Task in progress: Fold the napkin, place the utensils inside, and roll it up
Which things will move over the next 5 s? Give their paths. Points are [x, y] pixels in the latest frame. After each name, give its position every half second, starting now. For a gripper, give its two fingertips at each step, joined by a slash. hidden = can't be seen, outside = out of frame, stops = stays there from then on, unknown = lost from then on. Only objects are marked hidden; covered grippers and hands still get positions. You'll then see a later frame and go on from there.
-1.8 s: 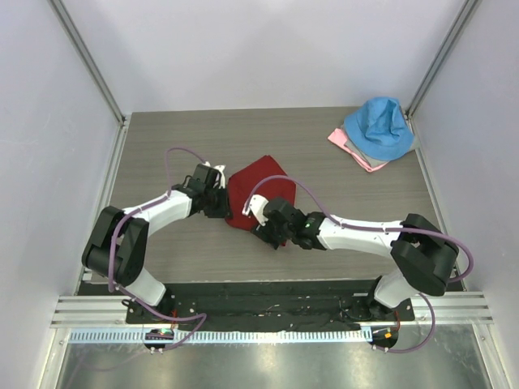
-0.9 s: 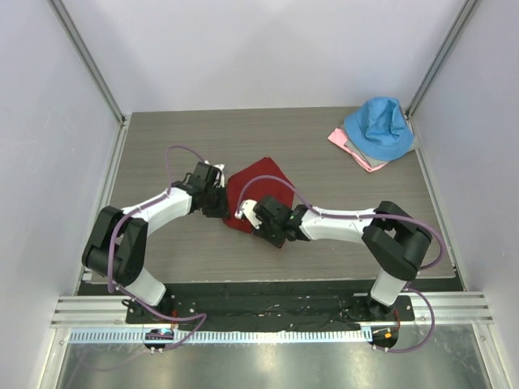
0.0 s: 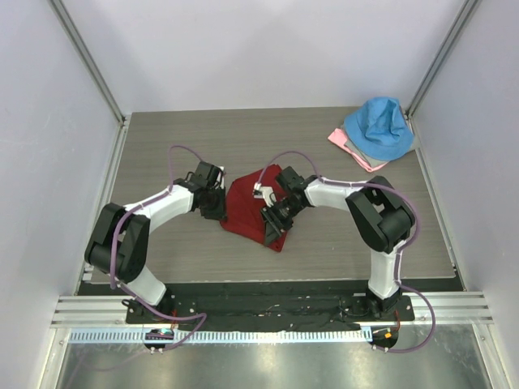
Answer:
robot's left gripper: [223, 218]/[226, 218] [223, 218]/[226, 218] [223, 218]/[226, 218] [223, 219]/[226, 218] [225, 219]/[227, 219] [223, 223]/[226, 222] [223, 222]/[226, 222] [224, 222]/[227, 221] [205, 210]/[222, 204] [196, 215]/[214, 204] [205, 217]/[220, 207]
robot's right gripper: [265, 244]/[268, 242] [252, 235]/[259, 226] [263, 253]/[269, 247] [271, 250]/[276, 246] [252, 224]/[262, 210] [236, 236]/[244, 222] [233, 240]/[240, 227] [235, 232]/[237, 226] [232, 229]/[233, 226] stops

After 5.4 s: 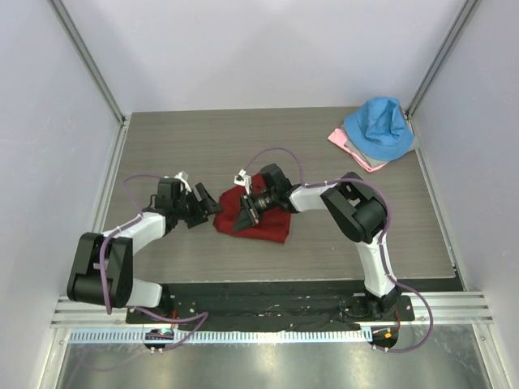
robot's left gripper: [208, 218]/[222, 209] [216, 221]/[223, 216] [219, 221]/[219, 221] [220, 221]/[220, 221] stops
robot's right gripper: [233, 231]/[233, 230] [235, 230]/[235, 230] [236, 229]/[237, 228] [242, 225]/[251, 212] [261, 245]/[271, 230] [262, 245]/[271, 228] [256, 241]/[265, 223] [263, 244]/[270, 229] [268, 244]/[274, 232] [269, 245]/[273, 237] [255, 244]/[264, 223]

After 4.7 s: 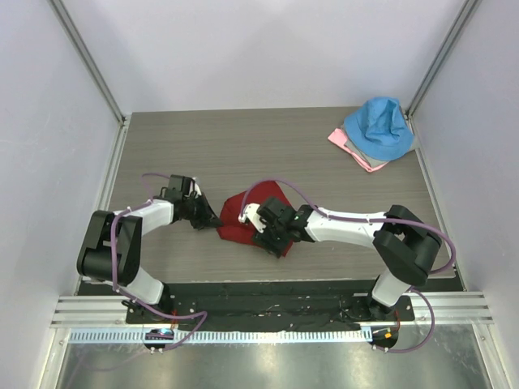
dark red napkin: [259, 218] [259, 218] [260, 218] [262, 221] [266, 225] [268, 228] [268, 227] [268, 226] [266, 225] [266, 228] [265, 234]
robot's left gripper: [221, 224]/[222, 224] [222, 225]/[222, 224] [222, 225]/[222, 224] [214, 224]/[225, 217] [206, 227]/[222, 218] [225, 219]/[234, 214] [233, 220]/[233, 220] [232, 222]/[232, 222] [230, 225]/[230, 225] [222, 228]/[231, 222] [206, 225]/[223, 216]
robot's right gripper: [270, 251]/[278, 237] [247, 245]/[255, 223] [243, 248]/[248, 229] [244, 242]/[245, 238] [246, 244]/[247, 242] [249, 242]/[249, 241] [250, 240]/[250, 239] [241, 227]/[251, 212] [245, 248]/[252, 228] [247, 244]/[249, 237] [247, 251]/[248, 247]

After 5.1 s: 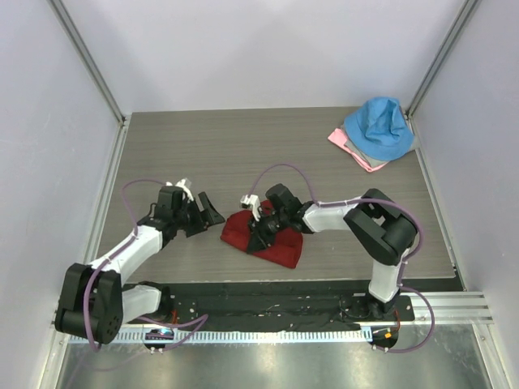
robot's left gripper: [207, 227]/[223, 219] [222, 227]/[233, 222] [229, 228]/[235, 225] [232, 218]/[239, 214] [221, 222]/[232, 218] [226, 227]/[235, 224] [231, 228]/[232, 227] [231, 228]/[232, 227] [230, 229]/[232, 228] [226, 228]/[236, 223] [211, 223]/[227, 217]
robot's right gripper: [247, 251]/[248, 248] [249, 246]/[250, 245] [249, 244]/[250, 243] [249, 243]/[250, 242] [249, 243]/[250, 242] [249, 243]/[250, 242] [249, 240]/[252, 237] [237, 237]/[246, 221] [249, 251]/[256, 232] [251, 247]/[256, 236] [249, 244]/[252, 241]

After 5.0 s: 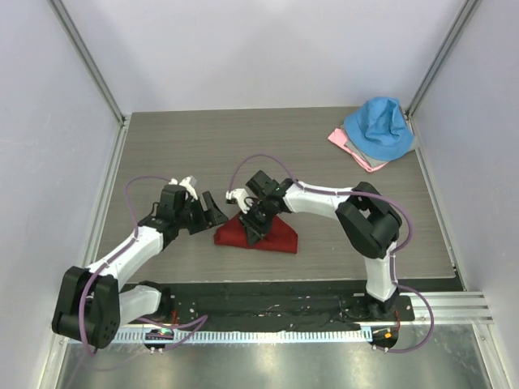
robot's left gripper: [211, 225]/[227, 218] [211, 236]/[225, 229] [218, 235]/[220, 233] [219, 235]/[219, 235] [219, 235]/[219, 235] [219, 235]/[219, 234] [213, 228]/[221, 223] [206, 222]/[220, 216] [213, 227]/[223, 222] [219, 228]/[220, 228] [219, 228]/[219, 228]
robot's right gripper: [249, 244]/[251, 240] [249, 243]/[252, 239] [248, 244]/[253, 237] [243, 242]/[249, 223] [244, 250]/[248, 230] [247, 248]/[251, 229] [246, 244]/[249, 233] [244, 239]/[248, 235] [243, 240]/[246, 239] [241, 239]/[247, 237] [242, 231]/[251, 214]

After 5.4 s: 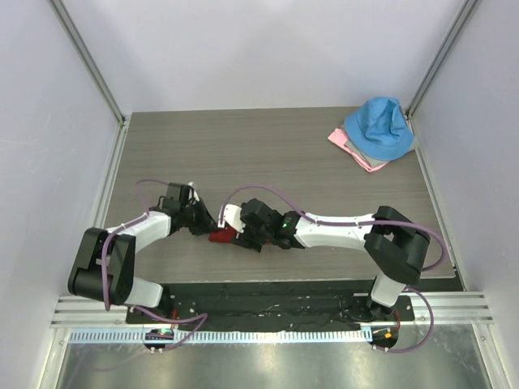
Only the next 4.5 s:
robot's left gripper: [219, 228]/[219, 228] [220, 226]/[220, 226] [219, 226]/[220, 226] [200, 215]/[214, 207] [202, 223]/[214, 216] [214, 222]/[218, 220] [217, 223]/[217, 222] [217, 223]/[217, 222] [217, 221]/[218, 220] [201, 215]/[217, 207]
robot's right gripper: [247, 241]/[253, 220] [247, 243]/[253, 222] [249, 241]/[251, 231] [245, 238]/[247, 234] [242, 242]/[244, 242] [243, 243]/[245, 243] [241, 228]/[250, 222] [240, 245]/[247, 226] [243, 244]/[248, 229] [242, 240]/[246, 233]

